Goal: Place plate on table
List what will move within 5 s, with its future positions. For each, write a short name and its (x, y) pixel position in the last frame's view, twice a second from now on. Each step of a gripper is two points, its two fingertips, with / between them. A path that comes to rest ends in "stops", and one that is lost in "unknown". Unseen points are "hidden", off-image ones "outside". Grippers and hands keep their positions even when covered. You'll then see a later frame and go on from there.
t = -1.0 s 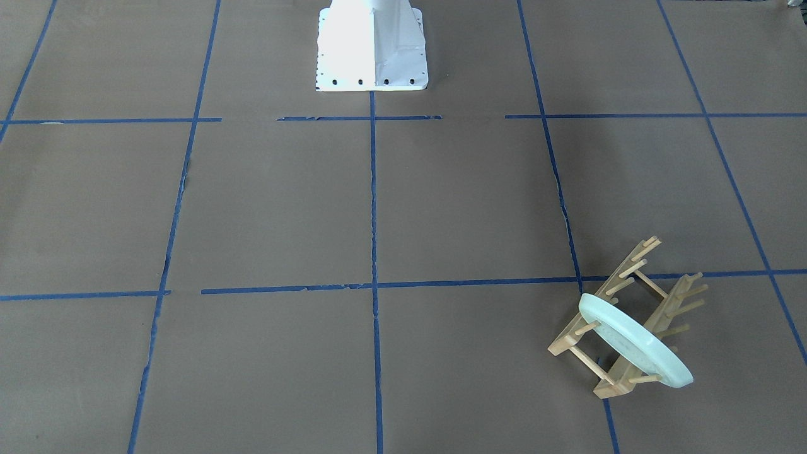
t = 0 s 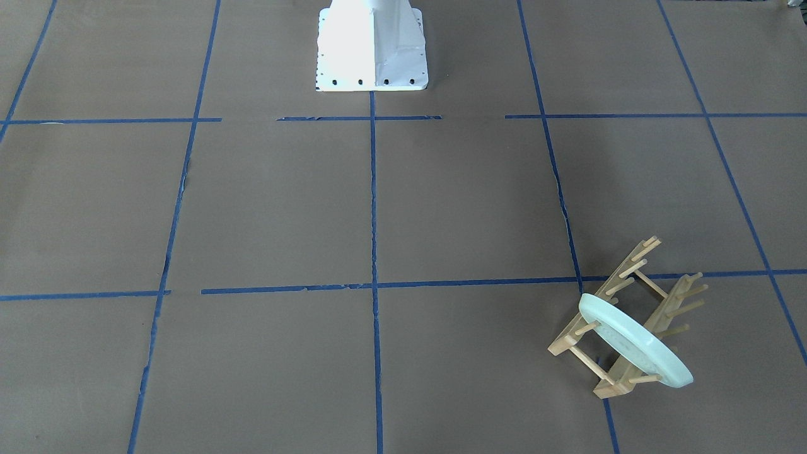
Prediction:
light blue plate: (636, 339) (636, 339) (636, 339) (636, 339) (636, 339) (642, 338) (661, 326) (667, 289) (574, 259) (481, 229) (480, 211)
robot's left gripper: outside outside (801, 283)/(774, 284) (713, 321)/(714, 340) (661, 337)/(666, 360) (657, 348)/(659, 359) (691, 340)/(691, 341) (693, 298)/(693, 299) (516, 269)/(515, 269) (436, 239)/(435, 240) (443, 222)/(442, 222)

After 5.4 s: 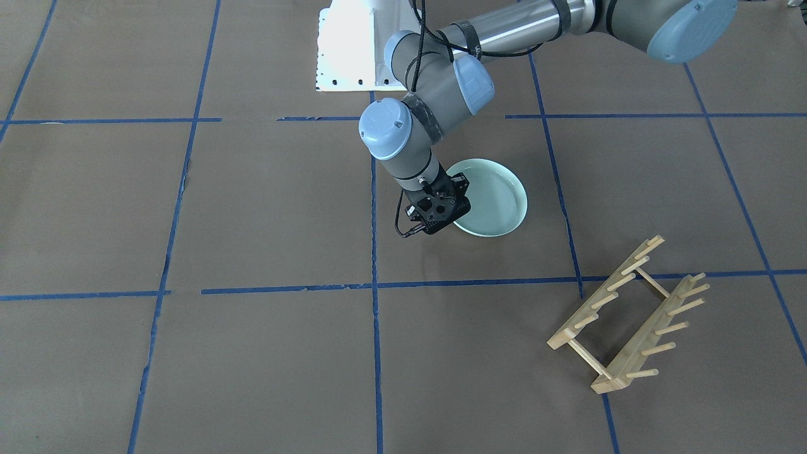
robot's left gripper: (453, 215)/(449, 217) (477, 192)/(442, 206) (598, 221)/(542, 223) outside/(769, 212) outside outside outside stops

